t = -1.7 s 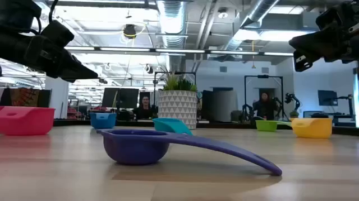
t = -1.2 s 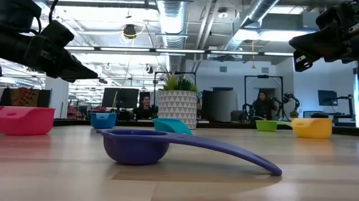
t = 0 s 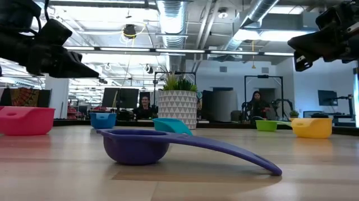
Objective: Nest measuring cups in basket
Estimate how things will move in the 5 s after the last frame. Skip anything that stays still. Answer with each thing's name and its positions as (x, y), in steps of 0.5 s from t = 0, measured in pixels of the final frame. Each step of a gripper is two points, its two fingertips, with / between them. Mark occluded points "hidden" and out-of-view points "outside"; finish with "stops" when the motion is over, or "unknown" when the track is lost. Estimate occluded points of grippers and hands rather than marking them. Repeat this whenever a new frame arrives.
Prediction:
robot's left gripper: (97, 78)/(97, 78) (96, 78)/(96, 78) (99, 78)/(99, 78) (93, 67)/(93, 66) (94, 73)/(96, 69) (110, 73)/(112, 72) (85, 62)/(80, 52) (11, 63)/outside (59, 78)/(50, 78) (66, 89)/(59, 90) (52, 100)/(45, 100)
robot's right gripper: (290, 41)/(287, 44) (288, 15)/(286, 19) (277, 37)/(276, 39) (278, 37)/(277, 40) (280, 33)/(280, 37) (274, 48)/(276, 54) (268, 55)/(270, 63) (265, 63)/(268, 71) (256, 63)/(260, 70) (251, 73)/(255, 79) (250, 71)/(254, 78)

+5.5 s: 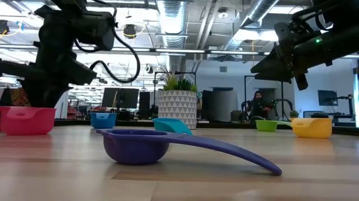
pink measuring cup: (27, 121) (21, 88) (9, 27) hidden hidden hidden hidden hidden hidden hidden hidden
robot's left gripper: (45, 116)/(37, 117) (54, 97)/(54, 97) (7, 39)/(7, 39) outside outside (62, 74)/(55, 71) (117, 58)/(117, 59) (114, 86)/(117, 87) (94, 104)/(101, 105) (92, 113)/(99, 114) (96, 120)/(97, 120)
robot's right gripper: (250, 71)/(254, 77) (249, 65)/(252, 71) (253, 55)/(255, 60) (254, 54)/(256, 59) (254, 54)/(256, 59) (255, 54)/(256, 59) (251, 53)/(252, 58) (253, 55)/(254, 61) (252, 63)/(254, 68) stops

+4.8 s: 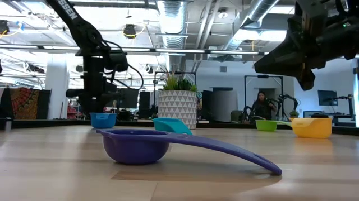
robot's left gripper: (92, 122)/(96, 122) (103, 101)/(103, 101) (64, 62)/(64, 61) outside outside outside outside outside outside outside outside
robot's right gripper: (254, 66)/(255, 71) (254, 62)/(255, 68) (250, 59)/(252, 64) (245, 62)/(247, 67) (240, 66)/(242, 70) (240, 66)/(242, 70) (206, 40)/(207, 44) (111, 25)/(112, 26) (12, 60)/(12, 60) (22, 99)/(23, 100) outside

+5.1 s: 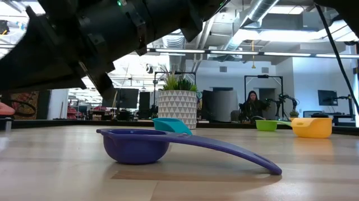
robot's left gripper: outside outside outside outside outside outside (69, 45)/(69, 45) (138, 50)/(138, 50) (187, 49)/(187, 49) (177, 87)/(177, 87) (179, 89)/(179, 89)
robot's right gripper: outside (20, 91)/(21, 91) (7, 100)/(7, 100) outside (89, 64)/(94, 65) (229, 54)/(233, 48) (277, 58)/(282, 54) (307, 78)/(312, 81) (321, 89)/(325, 90) (323, 106)/(329, 106) (315, 111)/(326, 111)

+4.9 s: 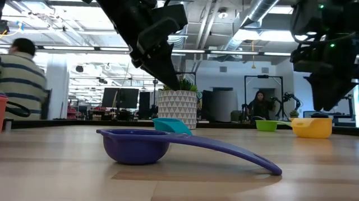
yellow measuring cup: (311, 128) (315, 127) (310, 127) (261, 81) (241, 52) (240, 47) (237, 49) (233, 45) (228, 44) (162, 42) (61, 20)
robot's left gripper: (179, 89)/(179, 89) (178, 89)/(178, 89) (185, 85)/(185, 85) (215, 64)/(217, 62) (219, 56)/(227, 44) (219, 52)/(226, 43) (218, 49)/(225, 42) (221, 53)/(226, 45) (220, 50)/(220, 50) (144, 34)/(144, 34) outside
robot's right gripper: (318, 111)/(329, 111) (329, 123)/(335, 122) (305, 120)/(306, 120) (261, 80)/(261, 80) (247, 51)/(247, 51) (248, 52)/(248, 52) (247, 51)/(247, 51) (244, 45)/(244, 45) (240, 43)/(241, 45) (234, 7)/(238, 22) (231, 8)/(236, 23)

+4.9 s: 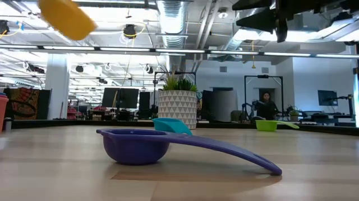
yellow measuring cup: (66, 17) (31, 41) (4, 61) (1, 77) (1, 84) (4, 71) (7, 66) (5, 65) (4, 66) (3, 76) (2, 90)

